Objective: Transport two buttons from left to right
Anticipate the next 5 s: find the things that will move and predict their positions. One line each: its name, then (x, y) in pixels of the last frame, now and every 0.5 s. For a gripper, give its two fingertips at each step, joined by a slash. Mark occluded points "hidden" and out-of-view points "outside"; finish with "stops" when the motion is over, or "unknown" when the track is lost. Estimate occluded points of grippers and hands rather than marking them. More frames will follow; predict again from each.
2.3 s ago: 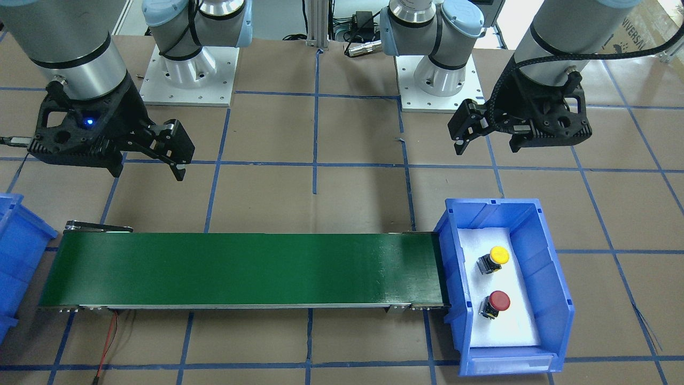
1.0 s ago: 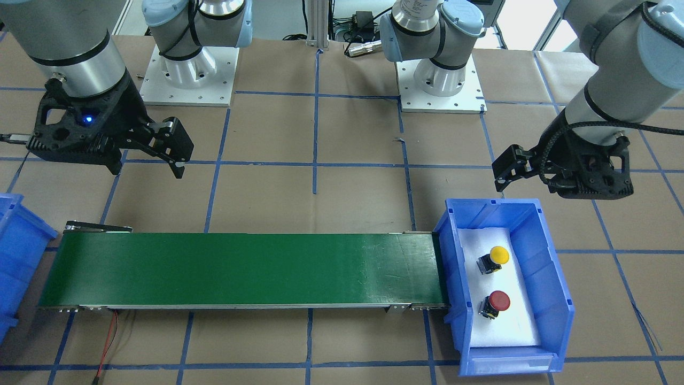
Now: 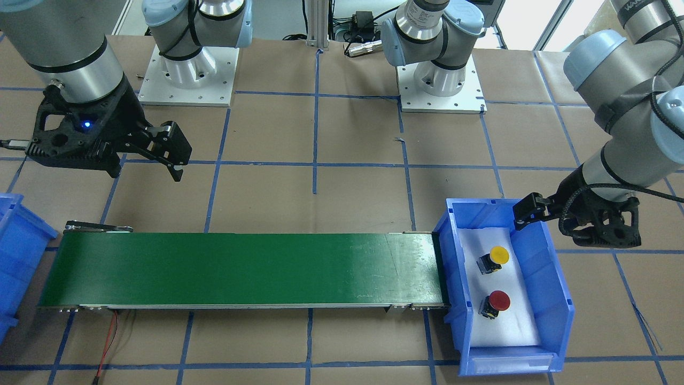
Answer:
yellow push button: (494, 259) (494, 259) (494, 259) (494, 259) (494, 259) (503, 262) (469, 255) (437, 252) (411, 261) (390, 268) (383, 267)
robot's left gripper: (560, 228)/(517, 226) (543, 246)/(501, 241) (531, 248)/(489, 244) (523, 256)/(484, 254) (506, 261)/(482, 260) (517, 261)/(499, 261) (515, 249)/(494, 248) (440, 257)/(420, 253) (409, 269)/(390, 266) (408, 269)/(386, 266) (440, 269)/(393, 263)
robot's right gripper: (179, 176)/(122, 172) (175, 176)/(118, 173) (174, 177)/(117, 173) (170, 178)/(113, 174) (167, 171)/(109, 166) (171, 162)/(112, 157) (175, 152)/(118, 147) stops

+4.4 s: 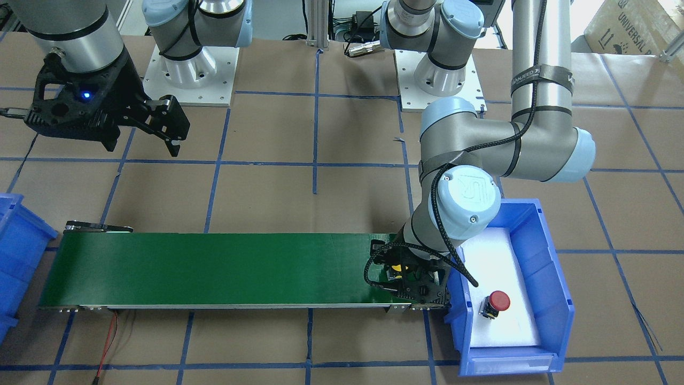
yellow push button: (392, 268) (385, 267) (378, 266) (371, 266) (365, 266) (359, 266) (352, 266) (345, 266) (339, 266) (332, 266) (326, 266)
red push button: (495, 304) (495, 304) (495, 304) (495, 304) (495, 304) (495, 304) (500, 305) (498, 297) (482, 274) (465, 250) (444, 252)
robot's left gripper: (406, 268)/(387, 265) (427, 268)/(383, 262) (512, 280)/(465, 282) (538, 290)/(494, 286) (530, 300)/(486, 288) (528, 309)/(486, 295) (519, 312)/(485, 302) (513, 307)/(495, 302) (535, 278)/(516, 276) (488, 247)/(471, 249) (437, 255)/(420, 258)
robot's right gripper: (176, 152)/(118, 147) (176, 151)/(119, 147) (174, 155)/(116, 150) (177, 153)/(119, 153) (178, 165)/(122, 186) (177, 182)/(131, 214) (139, 206)/(110, 249) (110, 228)/(88, 273) (110, 236)/(98, 282) stops

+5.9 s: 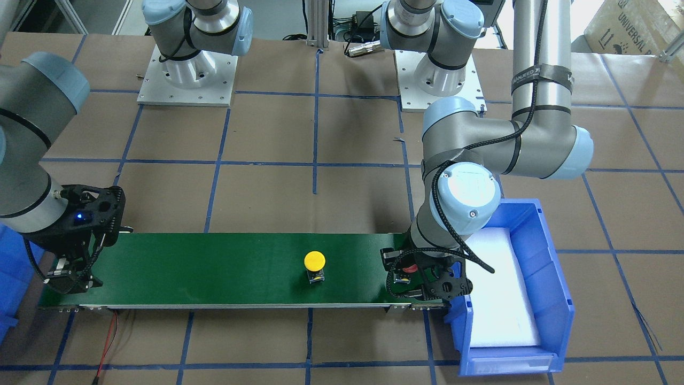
yellow push button: (314, 266) (308, 266) (302, 266) (294, 266) (287, 266) (280, 266) (273, 266) (266, 266) (259, 266) (252, 266) (245, 266)
red push button: (405, 271) (398, 270) (391, 269) (384, 268) (377, 268) (370, 268) (364, 268) (357, 268) (350, 268) (344, 268) (337, 268)
robot's left gripper: (422, 265)/(397, 268) (433, 255)/(387, 261) (480, 211)/(431, 217) (525, 160)/(474, 163) (529, 152)/(478, 155) (532, 152)/(480, 154) (532, 154)/(481, 157) (527, 155)/(477, 160) stops
robot's right gripper: (110, 236)/(99, 281) (110, 236)/(99, 282) (113, 238)/(103, 280) (121, 232)/(108, 277) (123, 231)/(109, 276) (123, 232)/(108, 276) (127, 234)/(113, 278) stops

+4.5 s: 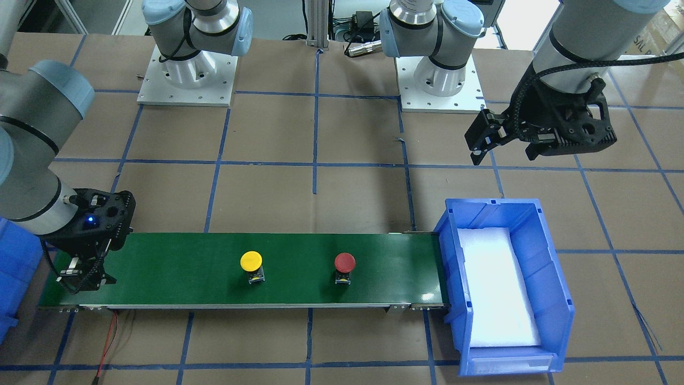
yellow push button: (252, 266) (245, 266) (238, 266) (232, 266) (225, 266) (218, 266) (211, 266) (203, 266) (196, 266) (189, 266) (182, 266)
red push button: (344, 268) (337, 268) (330, 268) (323, 268) (317, 268) (310, 268) (303, 268) (295, 268) (288, 268) (282, 268) (275, 268)

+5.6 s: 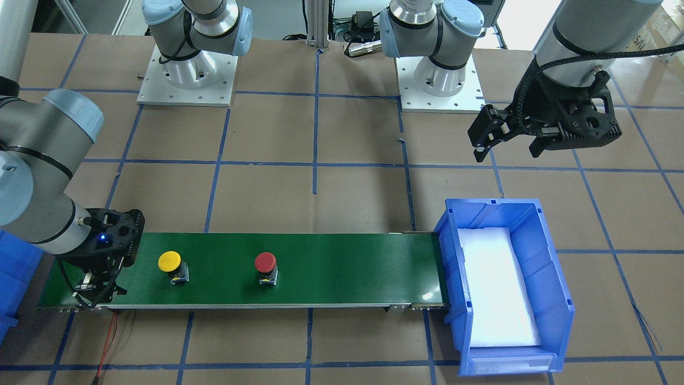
yellow push button: (173, 266) (165, 266) (158, 266) (152, 267) (145, 267) (139, 268) hidden hidden hidden hidden hidden
red push button: (266, 268) (259, 268) (252, 268) (245, 268) (238, 268) (231, 268) (224, 268) (216, 268) (209, 268) (201, 268) (194, 268)
robot's right gripper: (135, 246)/(124, 290) (136, 246)/(124, 289) (142, 245)/(132, 289) (147, 244)/(138, 288) (149, 248)/(141, 285) (146, 261)/(143, 277) (109, 270)/(103, 287) outside outside outside outside

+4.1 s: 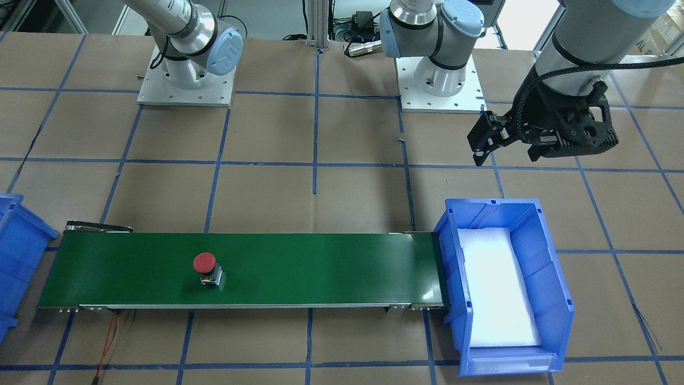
red push button: (207, 268) (200, 268) (193, 268) (186, 269) (179, 269) (172, 269) (166, 270) (160, 270) (153, 270) (141, 268) (129, 265)
robot's right gripper: outside outside outside outside (95, 271)/(80, 318) (125, 264)/(109, 310) (139, 246)/(124, 291) (146, 241)/(134, 285) (150, 241)/(138, 285) (151, 245)/(141, 284) (145, 256)/(140, 274)

